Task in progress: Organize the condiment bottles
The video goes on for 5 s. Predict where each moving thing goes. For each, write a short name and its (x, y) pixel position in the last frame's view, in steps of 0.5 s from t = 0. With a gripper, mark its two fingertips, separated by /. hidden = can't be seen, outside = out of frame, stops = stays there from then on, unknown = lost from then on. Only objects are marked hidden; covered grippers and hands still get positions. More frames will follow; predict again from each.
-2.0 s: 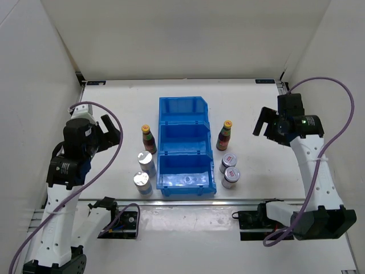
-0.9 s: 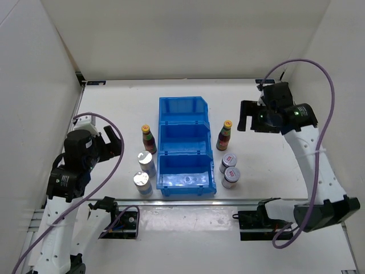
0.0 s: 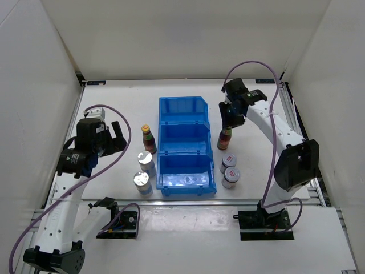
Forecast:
yellow-capped sauce bottle: (225, 135) (229, 126) (209, 119) (204, 130) (201, 134) stops
yellow-capped sauce bottle: (149, 139) (149, 139) (149, 139) (149, 139) (149, 139) (149, 139) (149, 140) (149, 138) (148, 124) (158, 119) (171, 130)
robot's left gripper: (104, 146)/(125, 141) (104, 146)/(125, 141) (106, 147)/(126, 141) (105, 146)/(125, 141) (105, 146)/(125, 141) (119, 133)/(138, 131) (135, 127)/(153, 127) (141, 127)/(149, 127) (141, 113)/(149, 113) (154, 104)/(162, 105) (167, 116)/(175, 117)
robot's right gripper: (224, 128)/(232, 127) (226, 118)/(234, 116) (205, 115)/(212, 111) (200, 129)/(207, 126) (196, 127)/(214, 119) (202, 110)/(222, 102) (215, 120)/(236, 113) (222, 120)/(244, 114) (223, 123)/(244, 117) (235, 130)/(257, 127) (233, 142)/(255, 140)

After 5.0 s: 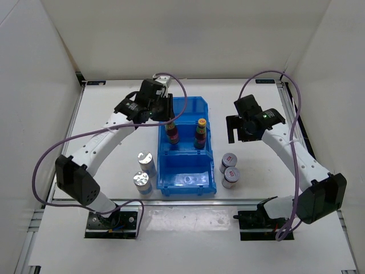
white-lidded jar: (228, 163) (228, 163) (228, 163) (228, 163) (228, 151) (212, 165) (205, 169) (201, 170) stops
white-lidded jar: (230, 178) (230, 178) (230, 178) (230, 178) (230, 178) (230, 178) (230, 178) (230, 178) (230, 178) (230, 178) (229, 166)
robot's left gripper: (166, 116)/(174, 116) (171, 122)/(178, 123) (165, 120)/(184, 122) (143, 105)/(163, 104) (126, 118)/(147, 116) (124, 123)/(144, 119) (121, 126)/(141, 123) (116, 128)/(137, 124) (116, 128)/(137, 125) stops
robot's right gripper: (233, 141)/(255, 138) (226, 158)/(246, 156) (220, 160)/(239, 159) (223, 163)/(237, 162) (223, 152)/(236, 151) (208, 168)/(219, 162) (200, 172)/(211, 165) (202, 166)/(220, 156) (220, 169)/(241, 163) (224, 178)/(238, 176) (224, 170)/(239, 168)

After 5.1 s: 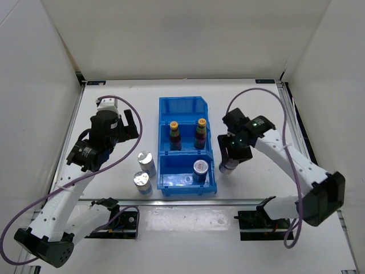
white-lidded jar: (229, 164) (203, 162) (184, 168) (181, 171) (175, 176) stops
robot's left gripper: (114, 130)/(135, 126) (114, 131)/(135, 127) (113, 131)/(134, 128) (115, 140)/(136, 136) (124, 157)/(143, 153) (125, 156)/(144, 153) (118, 152)/(137, 146) (111, 151)/(132, 147) (144, 153)/(160, 160) (163, 166)/(180, 173) (165, 171)/(184, 176)
robot's right gripper: (224, 164)/(238, 162) (200, 157)/(212, 149) (178, 169)/(187, 159) (176, 172)/(185, 162) (175, 169)/(187, 154) (173, 165)/(185, 152) (163, 170)/(175, 160) (171, 183)/(186, 169) (200, 136)/(223, 128) (214, 137)/(238, 130) (218, 141)/(241, 130)

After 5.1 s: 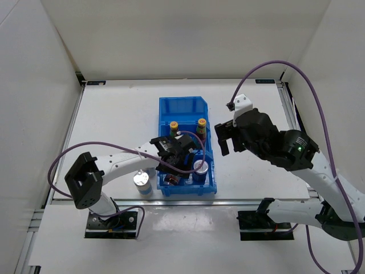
white-lidded jar: (173, 176) (173, 175) (174, 172) (178, 167) (184, 153) (189, 135) (196, 125) (204, 123) (205, 124) (208, 125) (208, 125)
robot's left gripper: (166, 171)/(184, 177) (168, 175)/(185, 179) (165, 179)/(179, 182) (171, 167)/(186, 171) (177, 152)/(193, 156) (183, 133)/(199, 131) (194, 129)/(206, 117) (202, 129)/(210, 113) (205, 130)/(212, 113) (208, 132)/(213, 115) (210, 133)/(215, 116)
robot's right gripper: (219, 141)/(242, 130) (223, 140)/(246, 129) (226, 141)/(249, 130) (227, 141)/(251, 130) (225, 146)/(248, 135) (213, 147)/(234, 139) (205, 141)/(223, 137) (204, 135)/(223, 133) (199, 132)/(218, 129) (199, 127)/(219, 124) (200, 124)/(218, 121)

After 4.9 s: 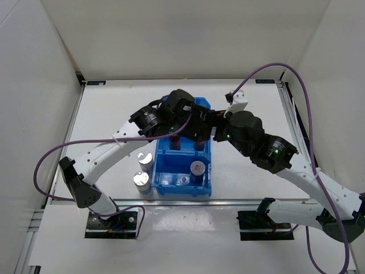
white-lidded jar: (208, 125) (210, 126) (208, 131) (204, 136) (202, 139) (200, 142) (200, 147) (187, 164) (181, 172) (178, 172) (176, 174)
robot's left gripper: (209, 133)/(214, 115) (212, 134)/(216, 117) (209, 140)/(214, 122) (206, 145)/(210, 128) (203, 150)/(208, 128) (186, 141)/(188, 119) (156, 119)/(165, 102) (115, 122)/(133, 111) (103, 144)/(123, 135) (102, 157)/(121, 148) (107, 166)/(127, 159)
robot's right gripper: (199, 124)/(218, 122) (202, 121)/(216, 120) (200, 128)/(214, 126) (196, 136)/(209, 132) (194, 141)/(207, 137) (195, 145)/(208, 141) (192, 148)/(205, 141) (174, 167)/(184, 156) (178, 180)/(186, 169) (170, 178)/(178, 167) (167, 175)/(179, 158)

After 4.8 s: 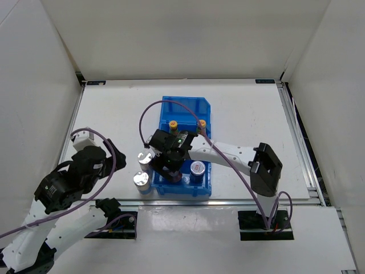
silver-lidded white shaker: (147, 164) (147, 164) (147, 164) (147, 164) (146, 154) (152, 81) (170, 92) (173, 98) (174, 104) (171, 109) (169, 109)
robot's left gripper: (104, 164)/(124, 155) (110, 166)/(130, 159) (129, 155)/(150, 154) (138, 156)/(156, 156) (138, 146)/(152, 146) (142, 76)/(157, 74) (162, 84)/(175, 84) (165, 86)/(177, 86) (167, 111)/(179, 111) (164, 112)/(177, 111) (151, 106)/(169, 104)
robot's right gripper: (168, 178)/(179, 162) (168, 164)/(181, 147) (176, 163)/(190, 146) (189, 152)/(205, 136) (201, 143)/(219, 129) (214, 138)/(234, 129) (222, 139)/(243, 130) (226, 139)/(249, 132) (222, 139)/(244, 132) (222, 140)/(243, 131) (220, 141)/(241, 132)

